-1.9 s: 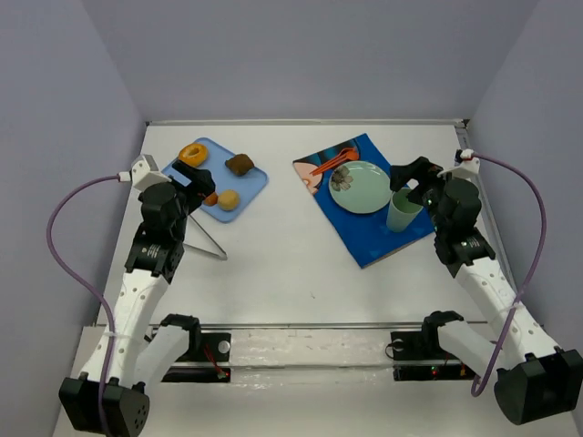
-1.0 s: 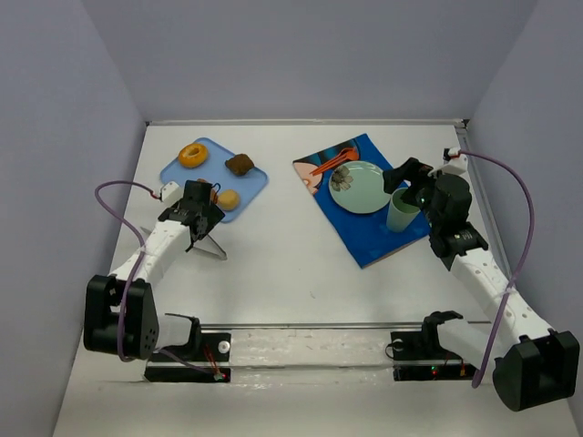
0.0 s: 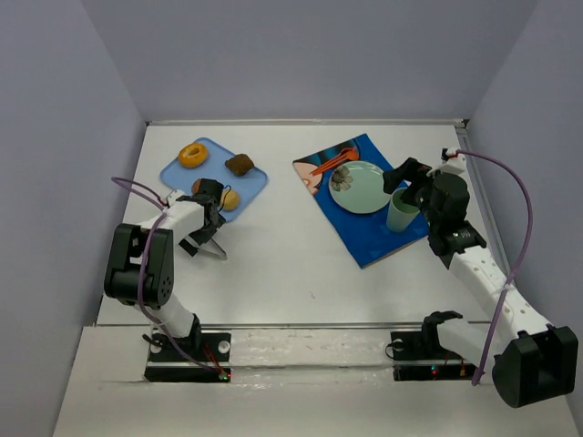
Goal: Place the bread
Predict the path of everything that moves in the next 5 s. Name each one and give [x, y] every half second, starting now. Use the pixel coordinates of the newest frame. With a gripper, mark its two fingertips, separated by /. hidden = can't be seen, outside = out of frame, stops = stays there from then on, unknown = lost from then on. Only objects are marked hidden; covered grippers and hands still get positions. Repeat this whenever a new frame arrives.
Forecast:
metal tongs: [188, 231] [187, 228] [191, 199] [217, 186] [239, 182] [234, 204] [232, 213] [256, 187] [333, 180] [350, 186] [342, 177]
round yellow bun: [228, 199] [228, 199] [228, 199] hidden hidden hidden hidden hidden [358, 174] [357, 183] [356, 185]
robot's left gripper: [192, 250]/[211, 231] [195, 242]/[196, 240] [198, 207]/[198, 206] [239, 186]/[253, 184] [227, 195]/[245, 192] [226, 219]/[241, 216] [228, 220]/[240, 217] [244, 200]/[256, 198] [333, 176]/[343, 179] [338, 193]/[353, 198] [335, 184]/[351, 188]

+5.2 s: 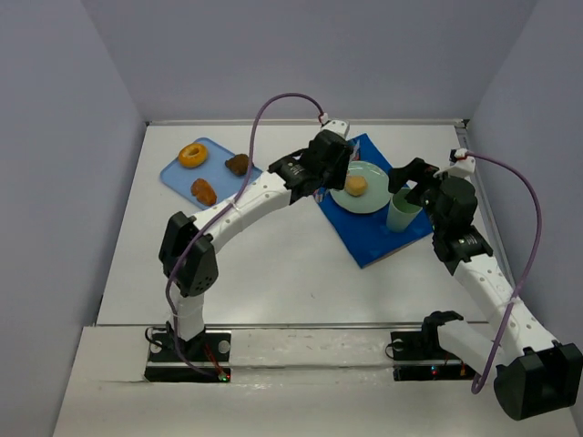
metal tongs: [338, 171] [220, 184] [212, 190] [208, 196] [211, 198] [290, 181] [363, 178] [363, 196] [364, 192] [335, 179] [228, 187]
orange-brown oblong bread: [204, 192] hidden hidden hidden hidden [296, 159] [378, 160] [374, 186] hidden [373, 188] [373, 188]
robot's left gripper: [323, 173]/[341, 177] [218, 202]/[235, 195] [196, 208]/[212, 199] [204, 211]/[220, 204] [214, 208]/[221, 205] [291, 179]/[299, 179] [356, 180]/[364, 183] [354, 196]/[367, 202] [356, 196]/[371, 203] [335, 174]/[349, 177] [219, 203]/[234, 195]

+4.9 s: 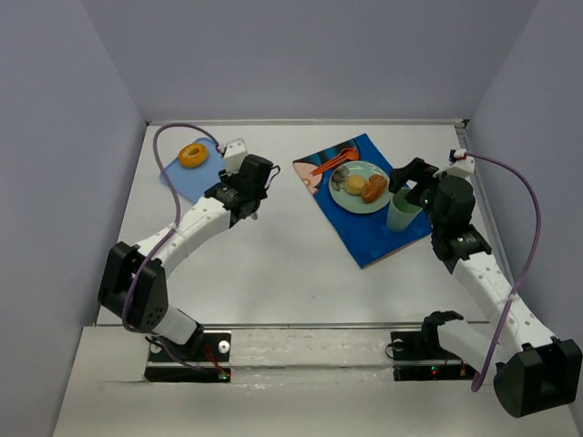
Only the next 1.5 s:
metal tongs: [238, 182] [193, 208] [185, 219] [185, 220]
robot's left gripper: [240, 193]/[254, 188] [186, 221]/[201, 207] [181, 233]/[200, 212] [166, 216]/[184, 189]

